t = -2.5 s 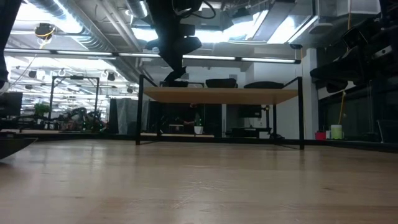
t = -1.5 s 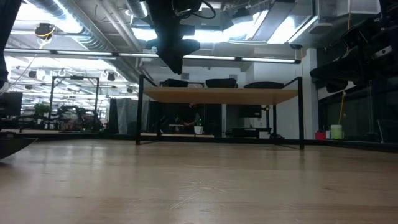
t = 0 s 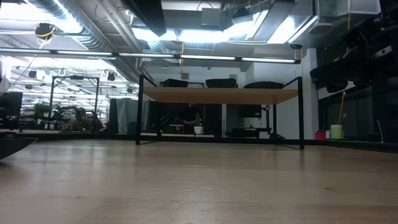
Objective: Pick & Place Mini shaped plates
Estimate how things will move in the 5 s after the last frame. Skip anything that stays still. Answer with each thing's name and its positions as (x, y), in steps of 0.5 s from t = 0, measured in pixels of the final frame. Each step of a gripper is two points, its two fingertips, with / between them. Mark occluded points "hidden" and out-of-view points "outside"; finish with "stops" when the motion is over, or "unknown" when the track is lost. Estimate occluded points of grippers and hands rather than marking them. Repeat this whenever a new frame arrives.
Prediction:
black leaf-shaped mini plate: (9, 147) (9, 147) (9, 147) (9, 147) (9, 147) (9, 147) (5, 147) (16, 113) (78, 110) (135, 99) (191, 86)
robot's left gripper: (163, 37)/(165, 35) (128, 10)/(129, 3) (7, 31)/outside outside outside outside outside outside (73, 103)/(72, 103) (142, 111)/(142, 111) (194, 109)/(194, 109)

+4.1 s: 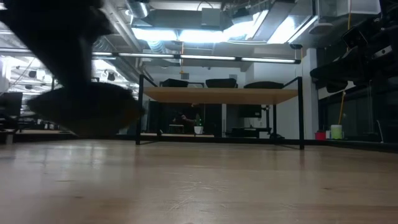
black leaf-shaped mini plate: (86, 110) (142, 97) (199, 84) (250, 71) (264, 56) (263, 55) (262, 63) (263, 57) (262, 60) (262, 72) (265, 81)
robot's left gripper: (85, 104)/(85, 104) (150, 112)/(150, 112) (200, 103)/(200, 103) (245, 71)/(245, 71) (260, 56)/(260, 56) (259, 61)/(259, 62) (256, 70)/(256, 70) (262, 61)/(262, 61) (256, 58)/(256, 58) (258, 71)/(258, 72) (258, 71)/(257, 74)

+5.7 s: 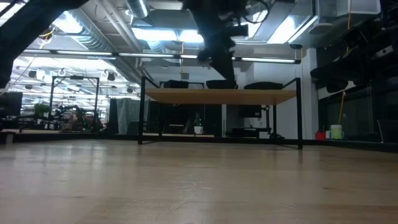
robot's left gripper: (234, 80)/(232, 82) (197, 71)/(194, 67) (150, 50)/(147, 45) (120, 42)/(117, 37) (110, 54)/(107, 50) (108, 63)/(104, 61) stops

